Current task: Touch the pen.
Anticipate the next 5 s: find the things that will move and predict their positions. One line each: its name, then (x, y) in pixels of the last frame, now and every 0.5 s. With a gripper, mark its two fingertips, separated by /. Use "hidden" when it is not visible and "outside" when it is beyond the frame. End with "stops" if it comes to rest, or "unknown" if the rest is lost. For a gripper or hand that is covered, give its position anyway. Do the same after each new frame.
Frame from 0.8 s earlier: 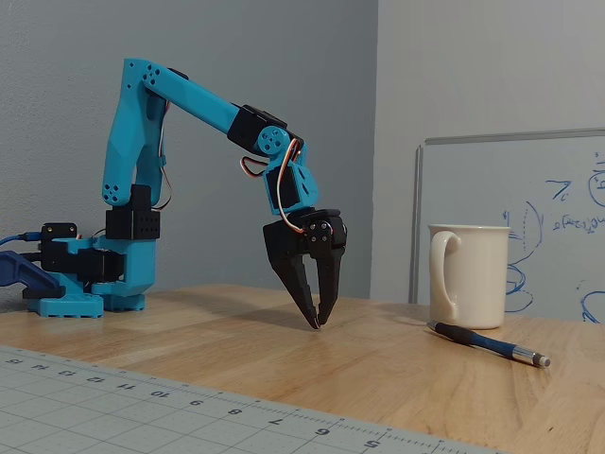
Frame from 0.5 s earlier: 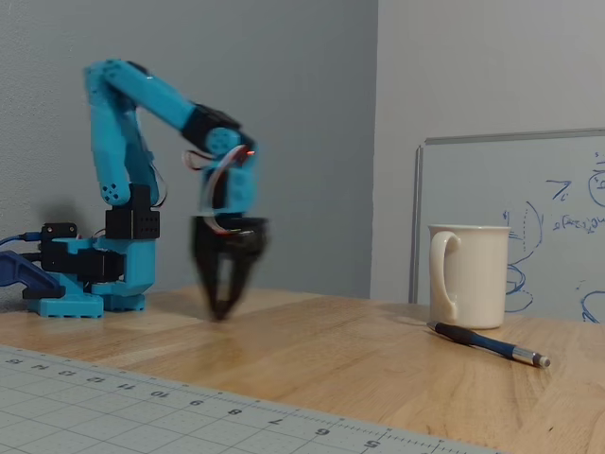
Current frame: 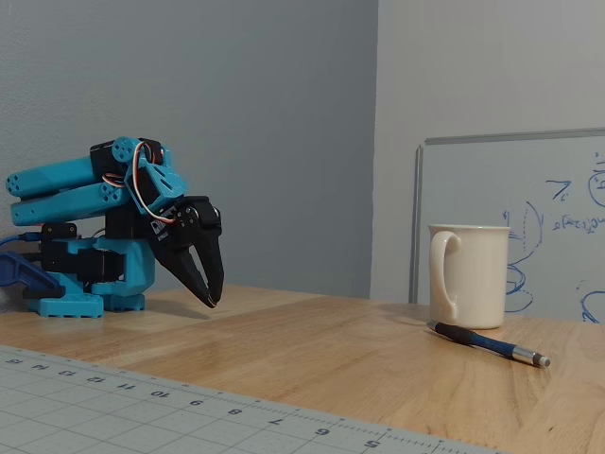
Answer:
black robot gripper: (212, 307)/(216, 303) (212, 307)/(216, 303) (212, 307)/(216, 303) (216, 294)/(222, 289) (221, 282)/(227, 276) (226, 269)/(232, 263) (328, 265)/(333, 260) (402, 277)/(407, 270) (455, 301)/(460, 294) (468, 313)/(474, 305) (473, 321)/(478, 314)

